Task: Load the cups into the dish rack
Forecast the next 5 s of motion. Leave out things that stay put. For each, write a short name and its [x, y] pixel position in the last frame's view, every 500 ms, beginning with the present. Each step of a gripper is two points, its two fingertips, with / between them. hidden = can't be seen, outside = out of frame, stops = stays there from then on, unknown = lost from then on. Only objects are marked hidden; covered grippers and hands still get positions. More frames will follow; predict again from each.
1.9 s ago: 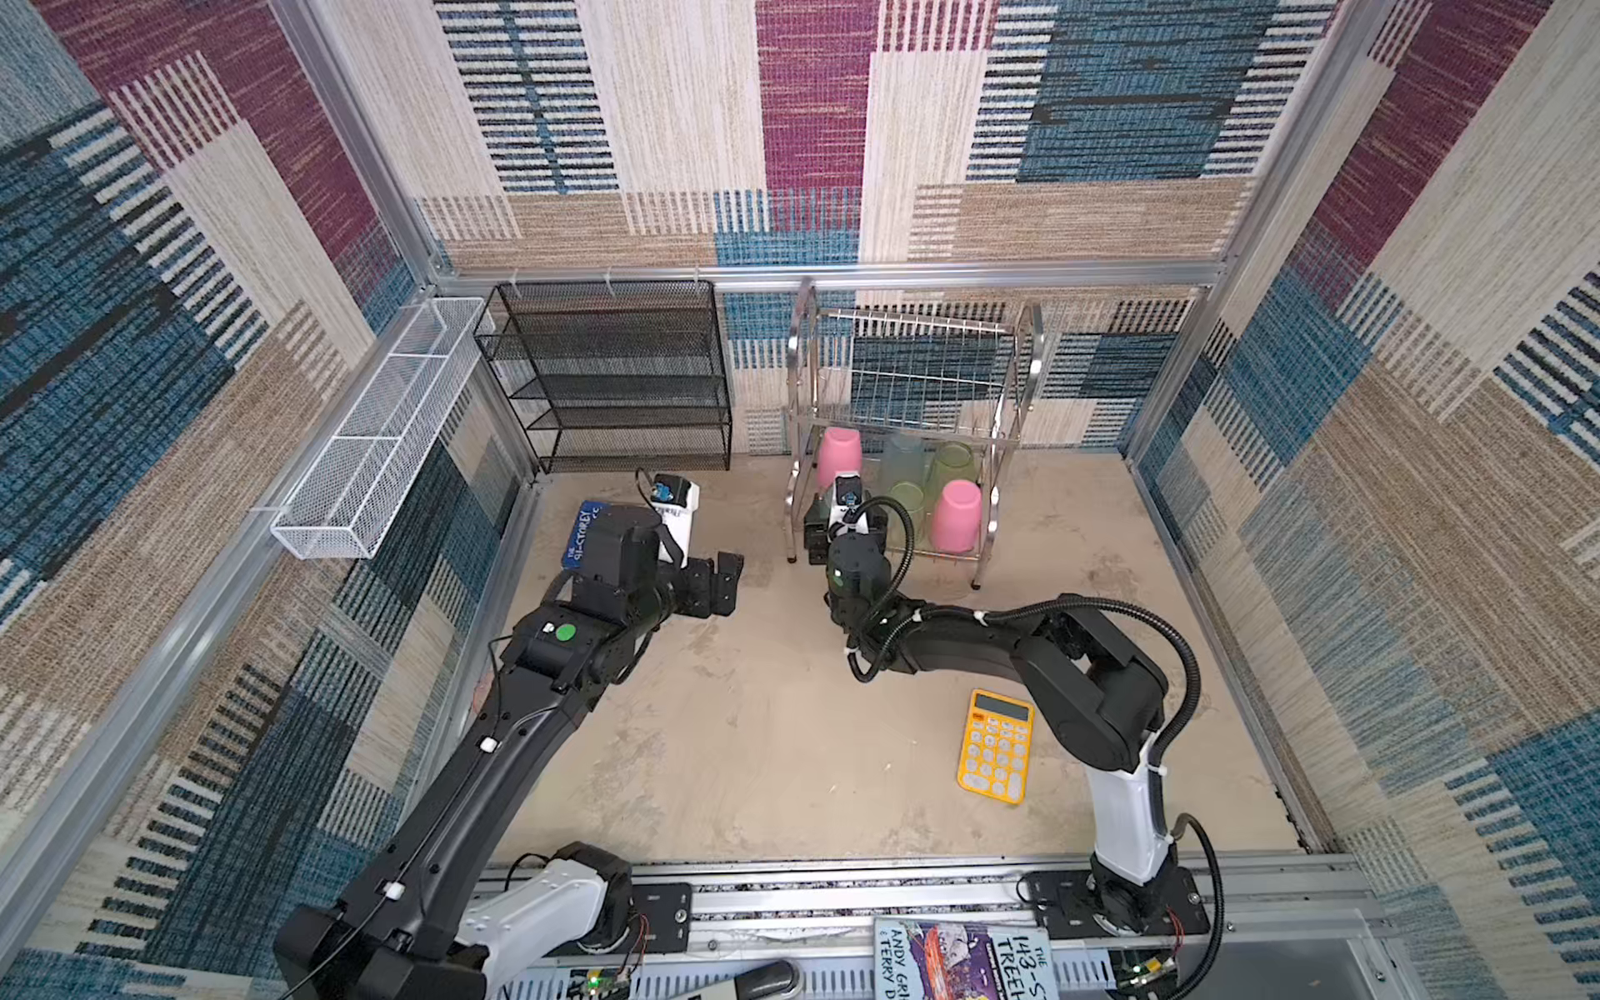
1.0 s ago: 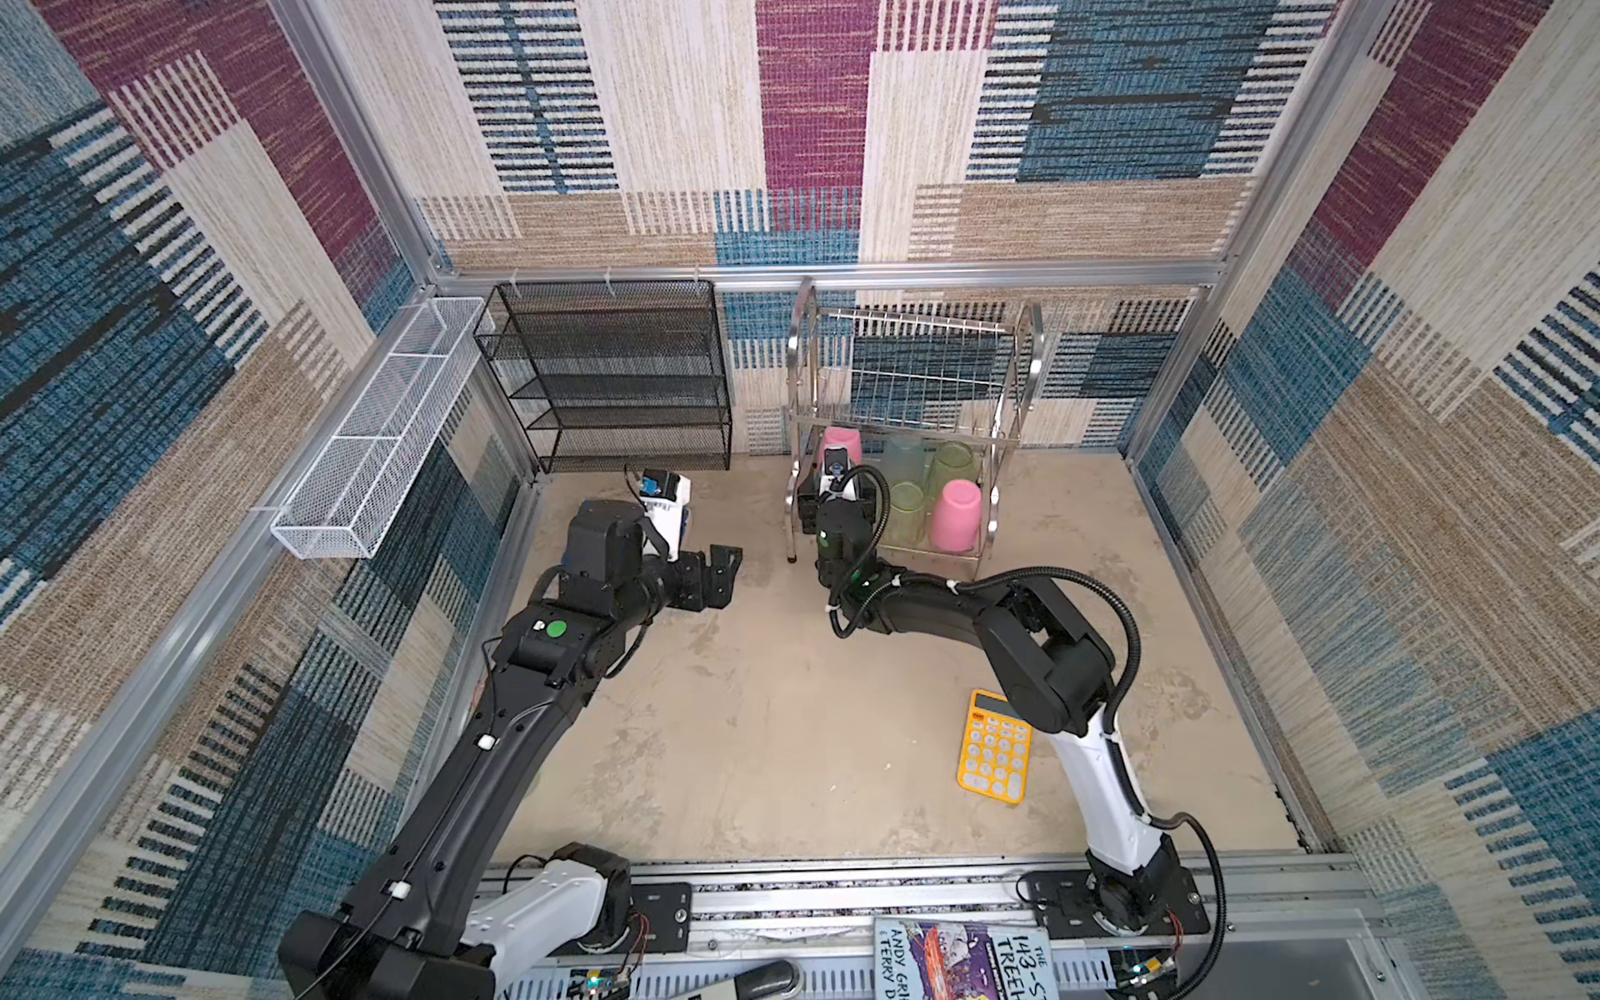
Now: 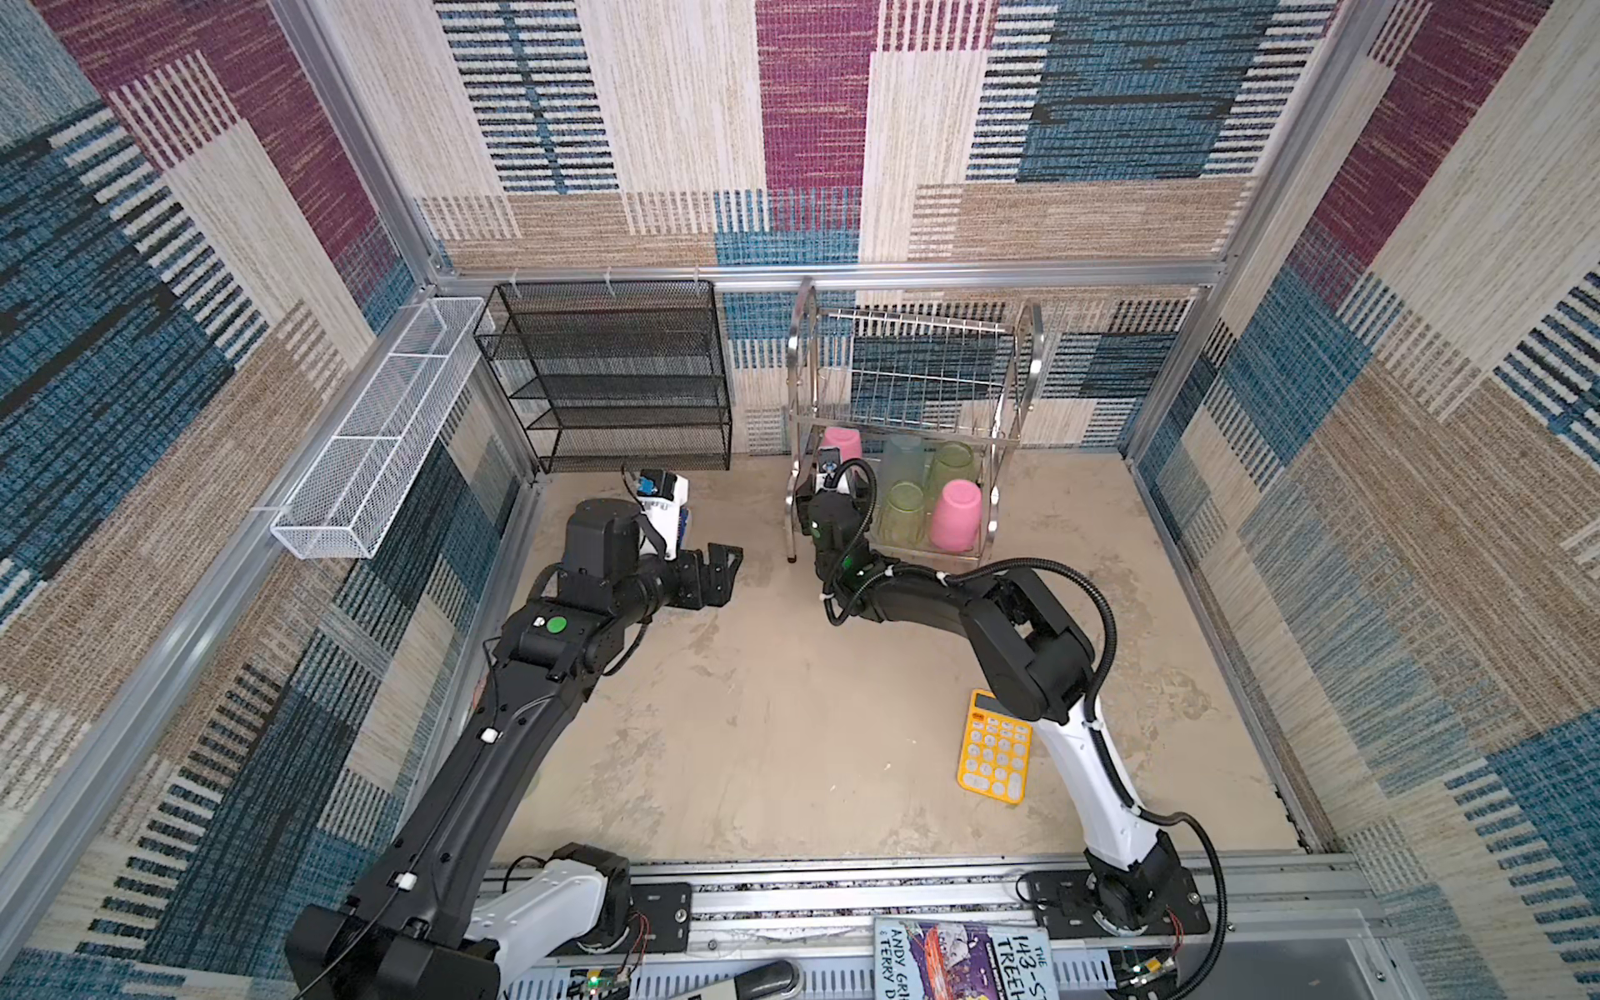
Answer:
translucent grey-blue cup: hidden hidden hidden hidden [835, 497] [835, 497] [835, 497] [835, 497] [834, 497] [822, 497] [806, 512]
robot's left gripper: [680, 548]/[740, 554] [681, 548]/[740, 553] [680, 548]/[740, 552] [678, 549]/[740, 552] [682, 553]/[740, 555] [703, 565]/[754, 561] [734, 548]/[776, 537] [753, 506]/[790, 501] [774, 508]/[800, 509] [780, 498]/[789, 499] [771, 515]/[780, 516]
robot's right gripper: [814, 476]/[855, 474] [814, 477]/[858, 475] [810, 480]/[860, 476] [812, 488]/[870, 482] [809, 528]/[868, 515] [880, 574]/[940, 573] [978, 570]/[1024, 588] [972, 538]/[1010, 547] [962, 524]/[993, 529] [970, 524]/[1000, 530] [973, 534]/[1003, 540]

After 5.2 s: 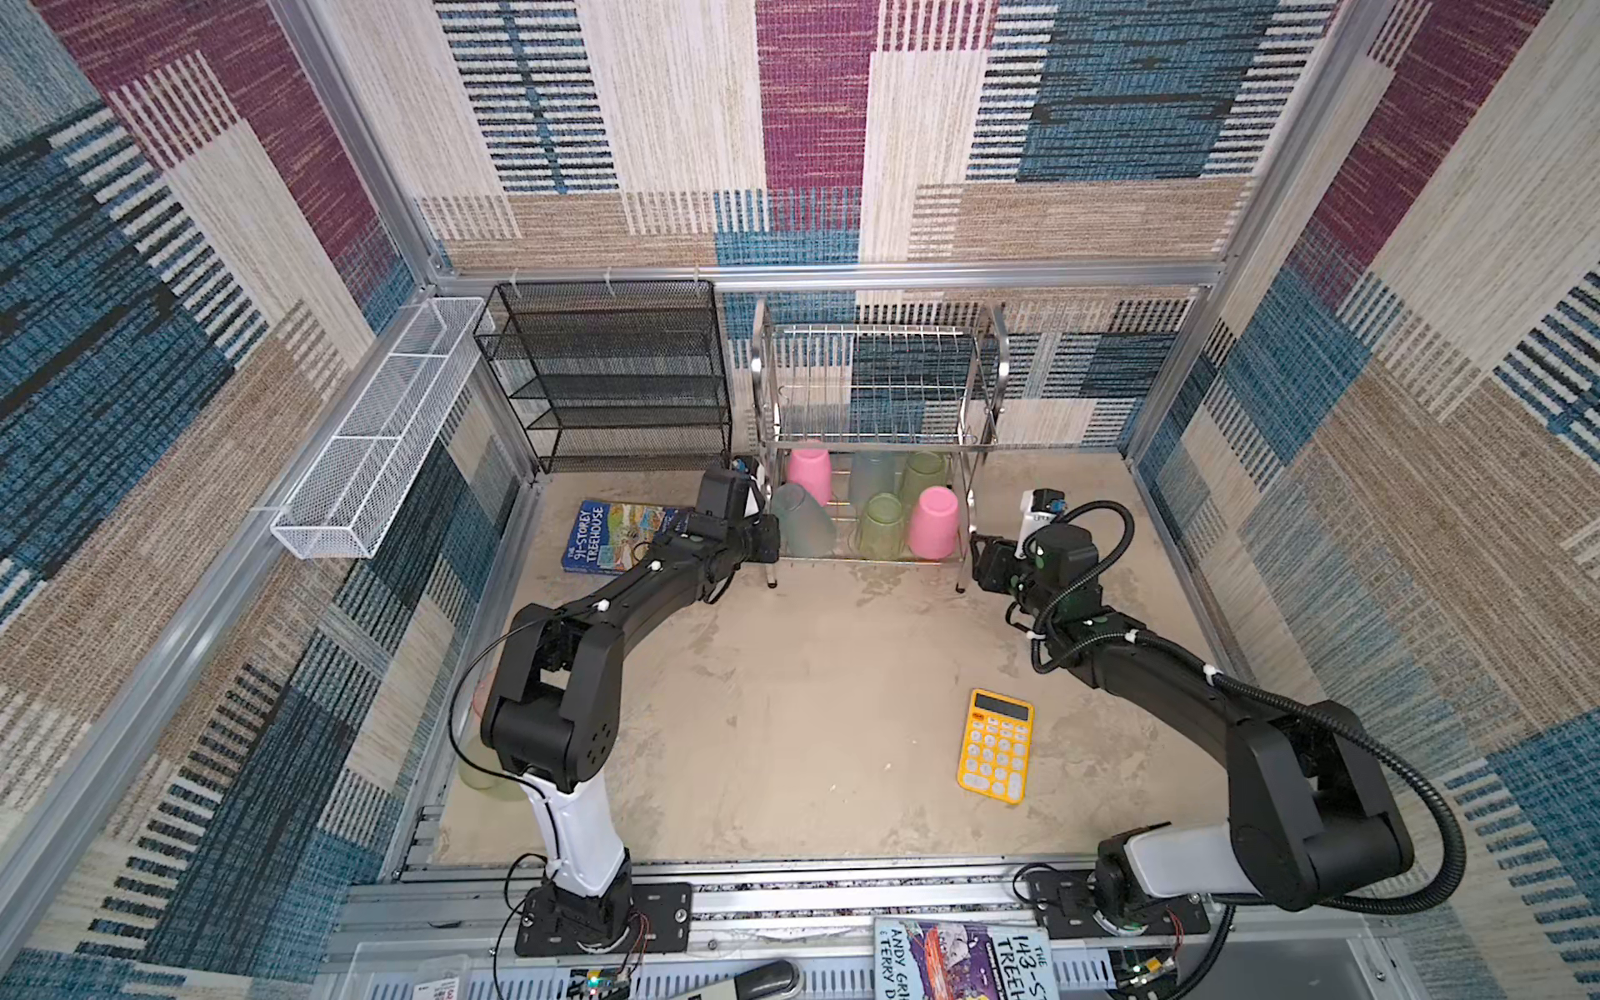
opaque pink cup: [810, 472] [796, 489] [785, 502] stops
translucent grey-blue cup: [800, 522] [790, 541] [783, 555] stops
translucent teal cup: [870, 477] [857, 493] [848, 505] stops
olive green cup: [880, 525] [872, 542] [865, 555] stops
robot's left gripper: [765, 529]/[774, 529] [749, 564]/[758, 564] [733, 574]/[766, 570] [702, 607]/[746, 598] [643, 647]/[695, 634] [557, 674]/[606, 650] [521, 664]/[562, 638] [520, 673]/[552, 650] [522, 678]/[547, 658] [530, 680]/[545, 669] [535, 672]/[540, 668]
robot's right gripper: [973, 539]/[1003, 544] [977, 547]/[1008, 552] [968, 566]/[1002, 570] [948, 595]/[985, 595] [902, 639]/[940, 630] [846, 666]/[883, 645] [785, 709]/[818, 672] [727, 758]/[756, 708] stops

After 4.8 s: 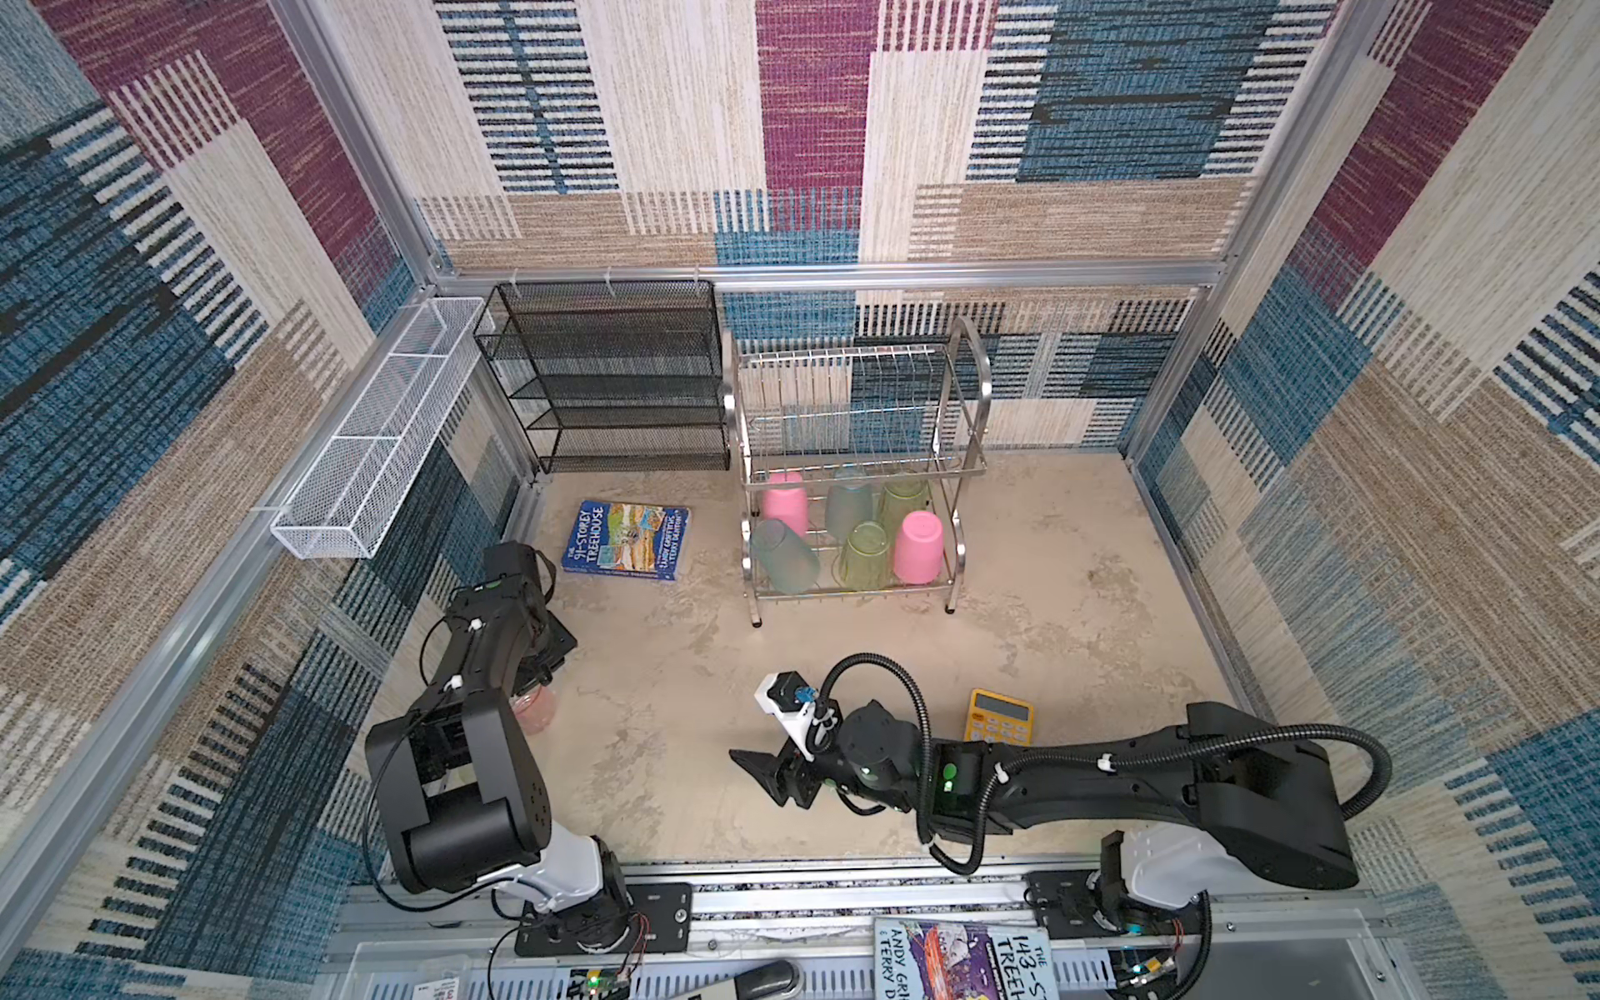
translucent pink cup: [525, 702] [532, 687] hidden hidden hidden hidden [849, 588] [885, 577] [913, 583] stops
robot's left gripper: [534, 676]/[541, 670] [548, 663]/[552, 660] [604, 644]/[608, 641] [685, 644]/[689, 643] [773, 625]/[778, 624] [826, 599]/[830, 598] [839, 580]/[842, 579] [873, 578]/[876, 577] [906, 580]/[908, 579] [920, 573]/[922, 572] [925, 577]/[927, 576]
robot's right gripper: [732, 755]/[762, 708] [739, 749]/[772, 705] [762, 718]/[797, 685] [803, 687]/[842, 669] [848, 654]/[886, 657] [908, 616]/[930, 639] [918, 607]/[926, 640] [937, 578]/[930, 622] [945, 548]/[935, 592] [938, 541]/[932, 583] [936, 540]/[935, 578]

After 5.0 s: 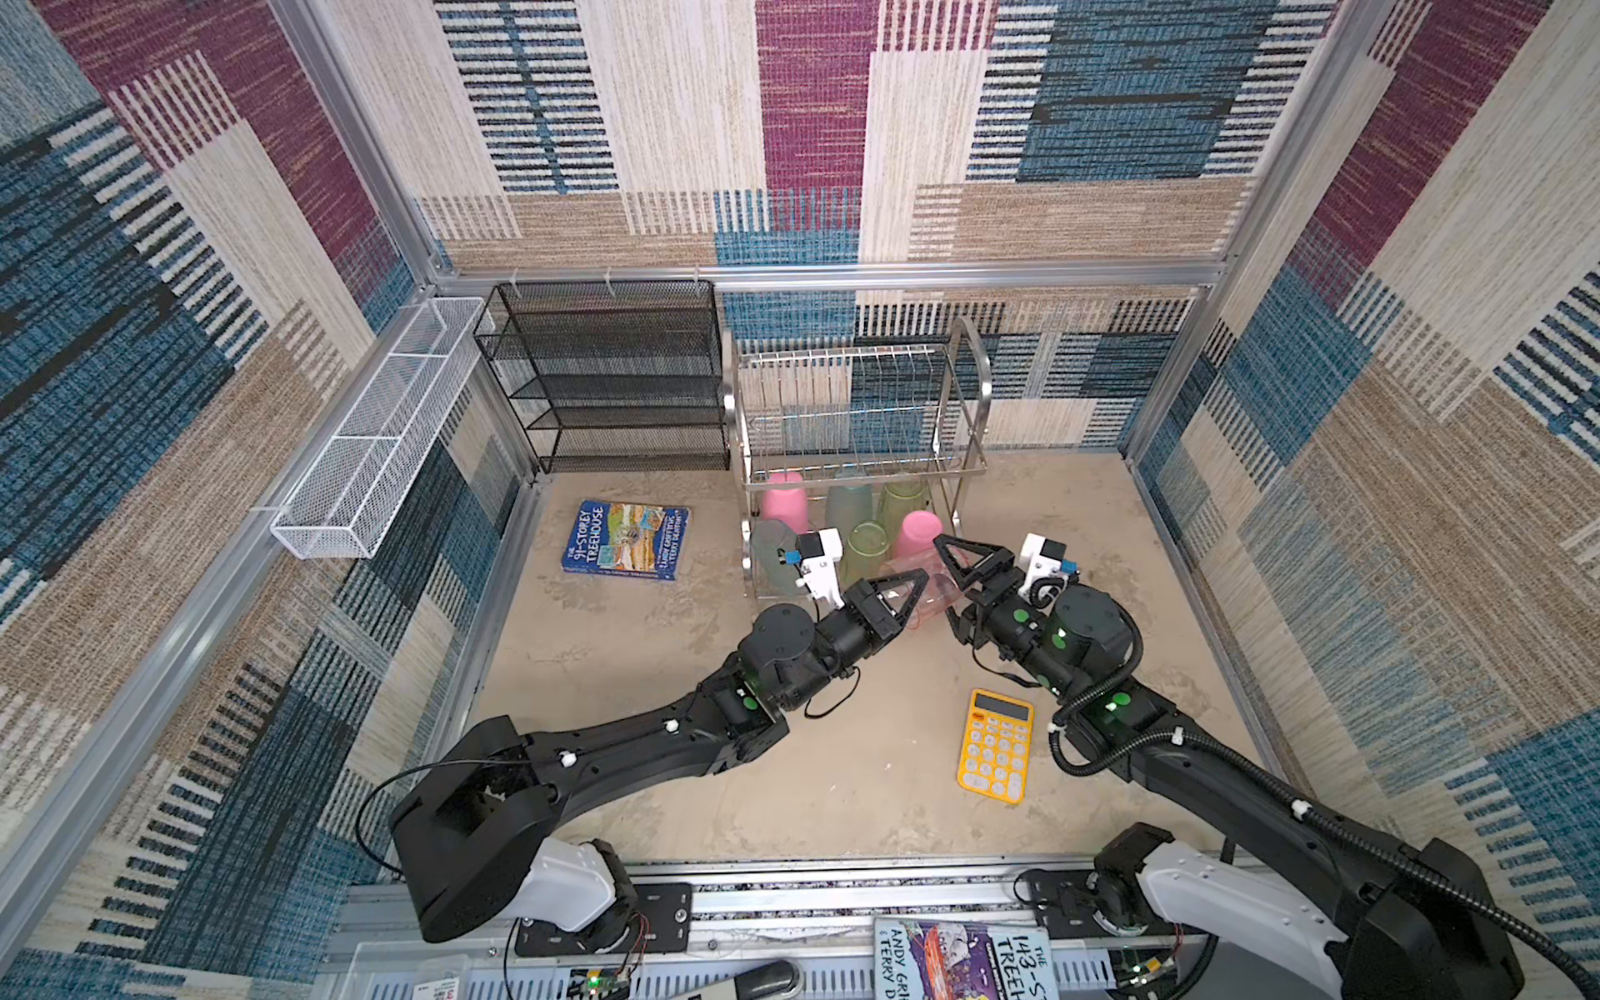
translucent pink cup: [923, 585] [956, 574] [989, 563] [971, 474] [928, 366] [904, 370] [903, 390] [911, 393] stops
robot's left gripper: [924, 577]/[926, 575] [921, 582]/[928, 575] [866, 591]/[897, 569] [767, 569]/[829, 555] [711, 570]/[780, 587] [690, 591]/[758, 614] [681, 593]/[750, 614] [669, 586]/[743, 605] [641, 604]/[718, 613] [608, 652]/[681, 646] [545, 711]/[613, 677]
robot's right gripper: [936, 540]/[935, 578] [941, 543]/[944, 574] [988, 532]/[1009, 559] [999, 444]/[1048, 457] [907, 339]/[966, 336] [869, 340]/[922, 332] [888, 377]/[938, 372] [882, 372]/[948, 367] [904, 340]/[981, 335] [886, 452]/[963, 426] [809, 645]/[860, 586]

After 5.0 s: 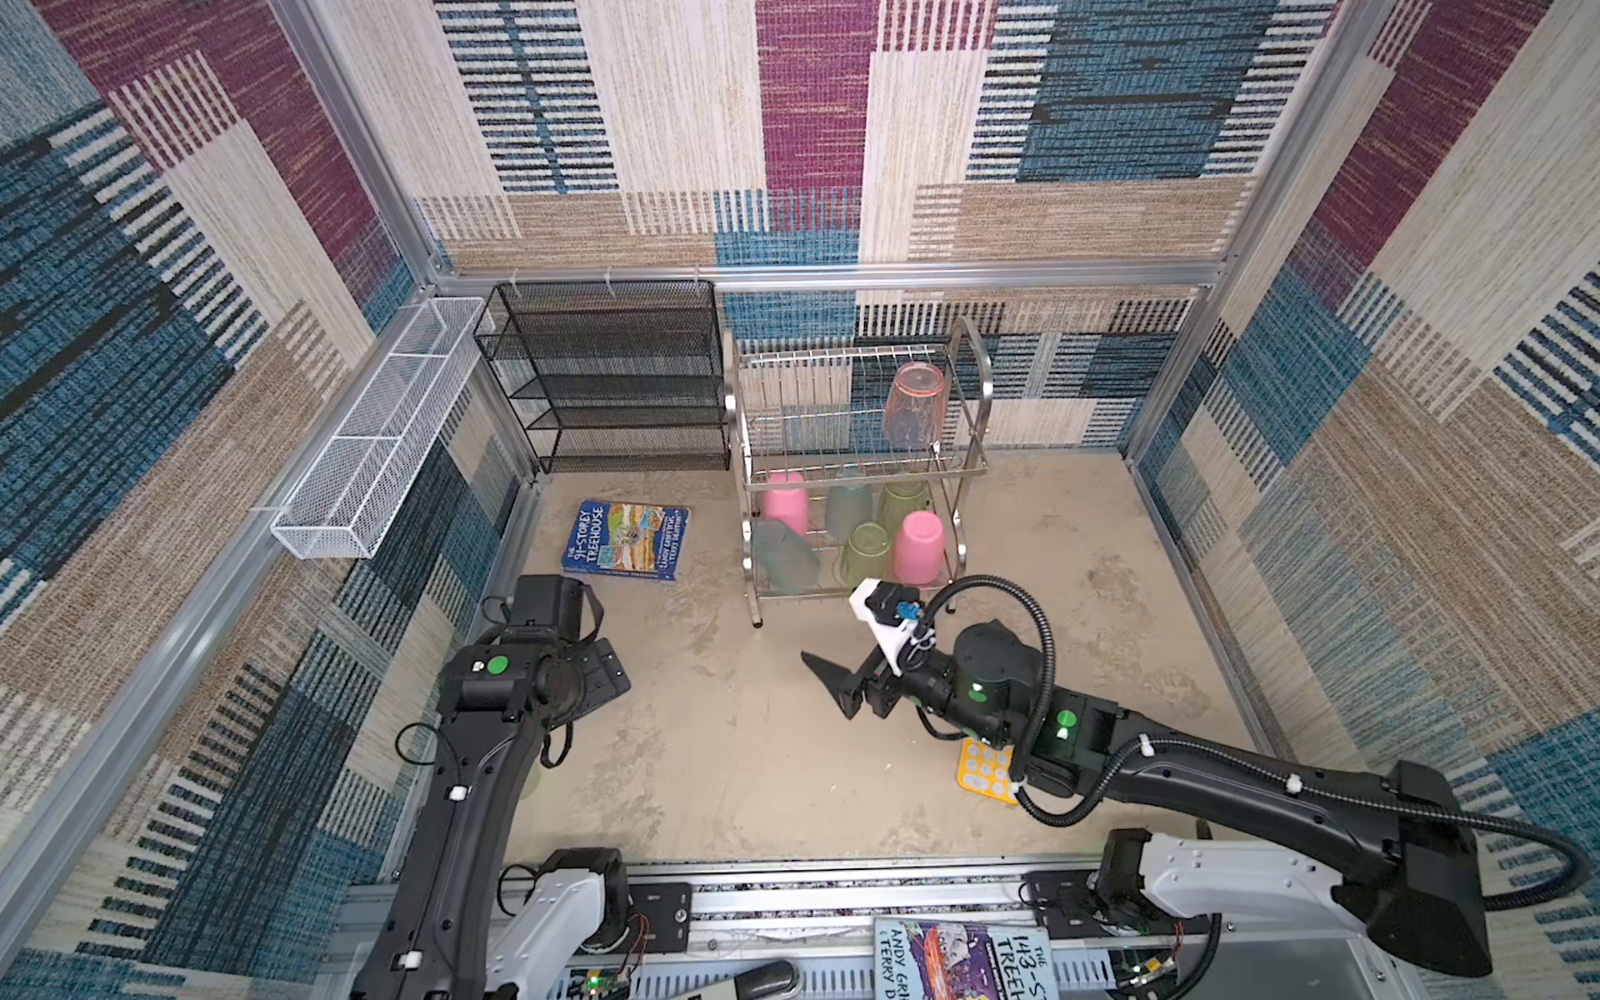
translucent pale green cup: [505, 765] [505, 765] [505, 765] [505, 765] [509, 763] [532, 737] hidden hidden hidden [852, 620] [888, 595]
robot's left gripper: [541, 716]/[607, 678] [504, 739]/[548, 690] [500, 745]/[534, 702] [506, 744]/[526, 715] [515, 734]/[520, 726] [548, 714]/[551, 710] [668, 665]/[673, 662] [794, 640]/[800, 640] [835, 631]/[840, 631] [868, 620]/[872, 620] [888, 593]/[892, 592]
robot's right gripper: [803, 655]/[853, 595] [749, 733]/[787, 665] [740, 747]/[774, 678] [741, 749]/[776, 682] [744, 747]/[779, 681] [755, 733]/[795, 673] [800, 678]/[851, 649] [854, 645]/[906, 645] [887, 616]/[929, 635] [917, 576]/[938, 609] [943, 568]/[946, 611]

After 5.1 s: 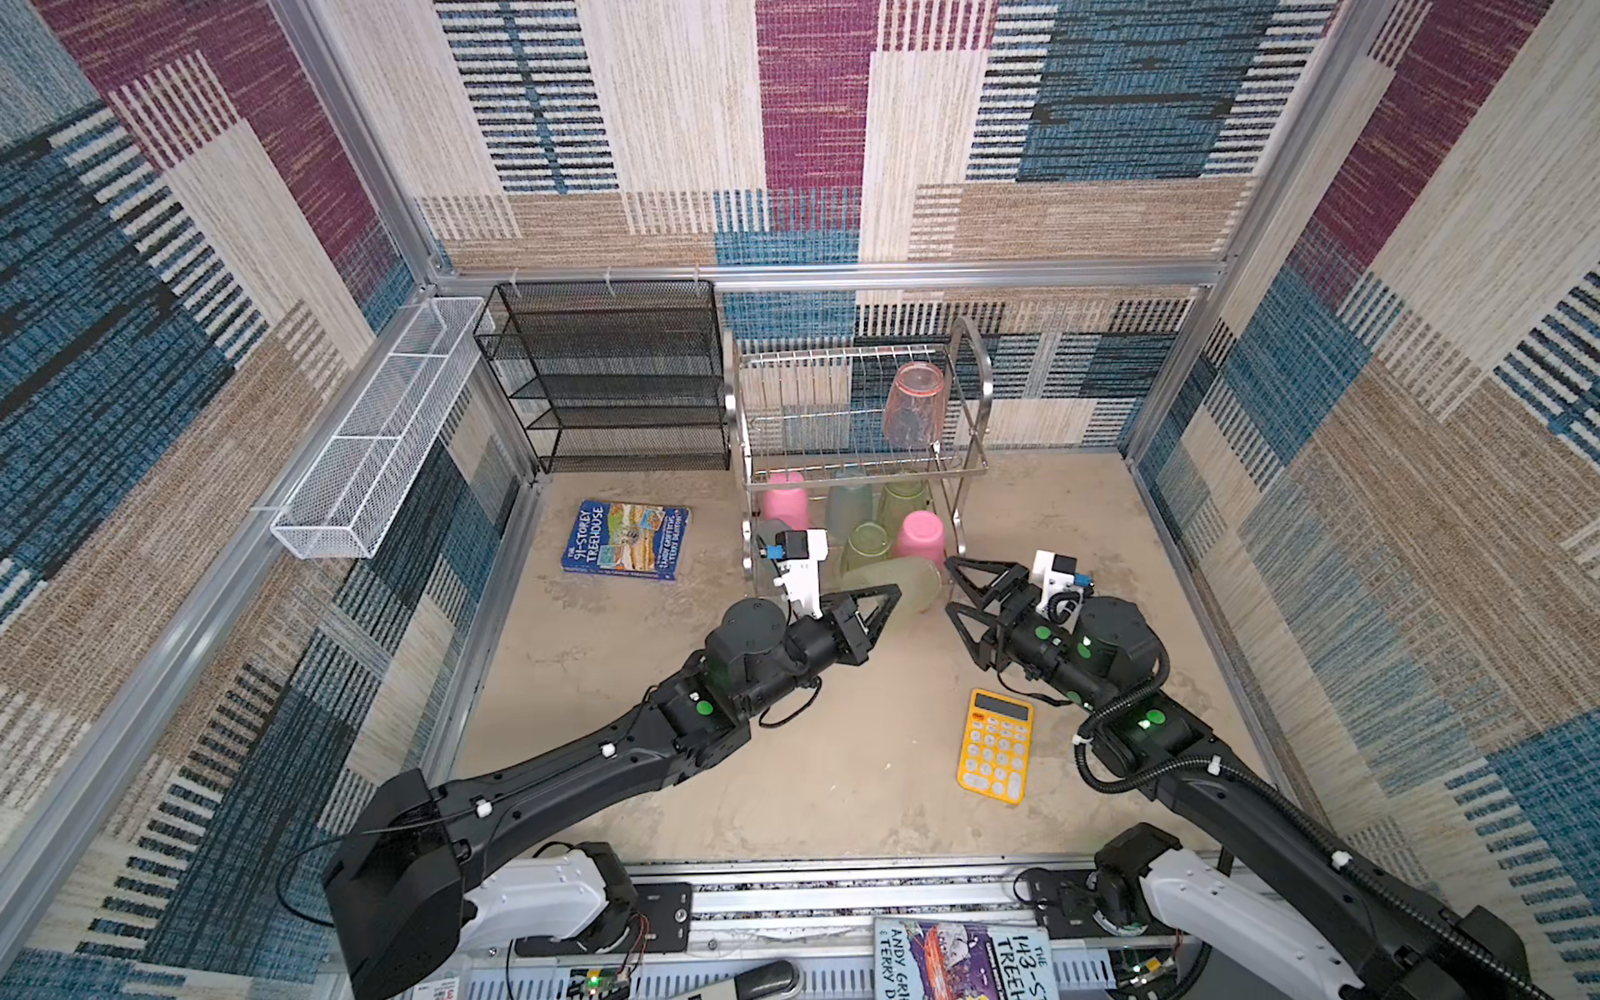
translucent pale green cup: [895, 590] [912, 585] [925, 580] [943, 575] [977, 540] [913, 455] [846, 386] [831, 388] [832, 406] stops
robot's left gripper: [896, 591]/[899, 590] [925, 586]/[927, 586] [937, 576]/[940, 576] [935, 578]/[950, 577] [877, 600]/[925, 598] [763, 619]/[831, 630] [736, 634]/[799, 662] [730, 640]/[791, 671] [736, 641]/[796, 671] [727, 639]/[789, 669] [695, 624]/[764, 647]
robot's right gripper: [947, 562]/[947, 606] [950, 546]/[944, 593] [947, 539]/[943, 578] [961, 536]/[960, 569] [984, 499]/[1006, 521] [881, 443]/[928, 439] [820, 364]/[874, 352] [805, 360]/[854, 347] [807, 390]/[853, 377] [800, 396]/[855, 381] [793, 362]/[865, 343]

